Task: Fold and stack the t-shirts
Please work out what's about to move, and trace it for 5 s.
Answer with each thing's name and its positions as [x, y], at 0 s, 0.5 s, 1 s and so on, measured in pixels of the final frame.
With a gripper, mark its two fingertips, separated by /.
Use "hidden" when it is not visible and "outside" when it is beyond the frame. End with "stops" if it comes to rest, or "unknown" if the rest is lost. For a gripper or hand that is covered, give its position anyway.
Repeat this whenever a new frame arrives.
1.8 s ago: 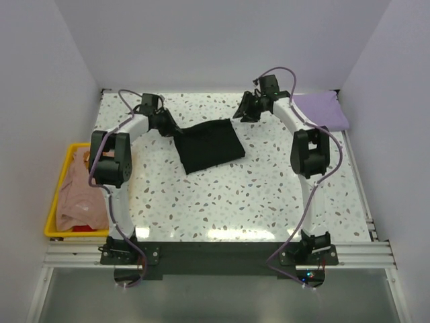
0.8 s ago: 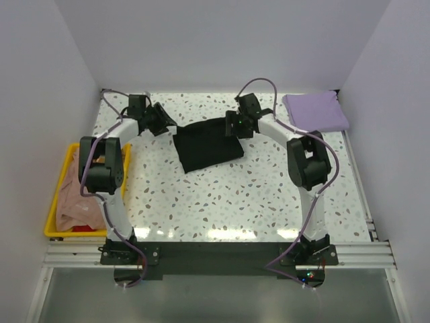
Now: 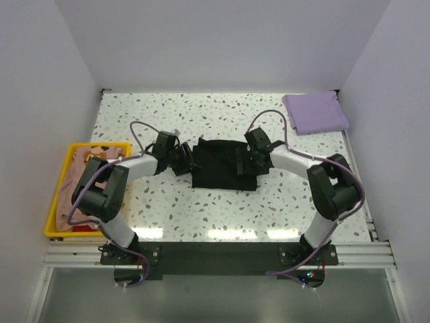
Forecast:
black t-shirt: [224, 165] [229, 175] [229, 176] [229, 176] [228, 172] [222, 168] [216, 167] [215, 167] [216, 169] [217, 171] [217, 173]
robot's left gripper: [192, 170]/[201, 165] [193, 164]/[201, 161] [197, 151]/[203, 150] [200, 151]/[206, 151] [203, 147]/[203, 147] [192, 145]/[192, 145] [185, 144]/[185, 144] [183, 146]/[183, 146] [176, 143]/[185, 139] [214, 173]/[214, 173] [211, 188]/[211, 188]
robot's right gripper: [238, 175]/[254, 174] [248, 173]/[268, 174] [250, 154]/[263, 156] [250, 153]/[258, 154] [255, 149]/[257, 150] [246, 146]/[247, 146] [252, 137]/[259, 139] [241, 178]/[242, 178] [242, 182]/[243, 183] [243, 179]/[245, 180] [230, 151]/[231, 152]

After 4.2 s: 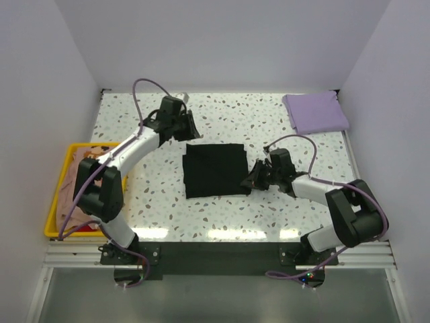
black t-shirt: [216, 170] [217, 172] [217, 173] [217, 174] [217, 174] [216, 174] [216, 174] [216, 174] [215, 173] [227, 163] [260, 128]
robot's left gripper: [195, 137]/[199, 136] [211, 188]/[211, 188] [211, 188]/[211, 188] [202, 178]/[208, 177] [177, 172]/[191, 167] [179, 180]/[192, 175] [181, 180]/[191, 176] [182, 180]/[191, 176] [182, 180]/[191, 176] [171, 169]/[181, 167] [168, 167]/[179, 166]
robot's right gripper: [241, 184]/[242, 184] [239, 167]/[240, 168] [228, 151]/[229, 152] [227, 147]/[231, 148] [226, 170]/[229, 171] [232, 187]/[235, 188] [244, 164]/[258, 169] [234, 167]/[248, 170] [236, 171]/[236, 171] [247, 158]/[248, 158] [278, 113]/[278, 113]

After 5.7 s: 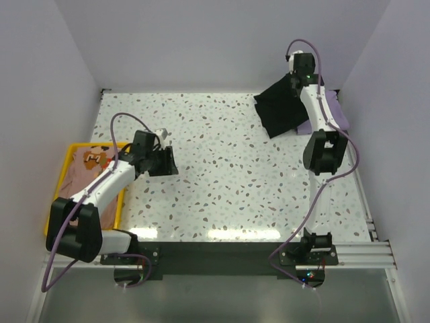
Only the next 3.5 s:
black t-shirt: [286, 105] [300, 101] [306, 97] [310, 95] [312, 102] [313, 108] stops
robot's right gripper: [303, 90]/[303, 90] [318, 89]/[318, 89] [323, 78]/[324, 78] [328, 80]/[329, 80] [323, 84]/[346, 81] [292, 92]/[315, 93] [260, 148]/[281, 151] [259, 156]/[279, 159]

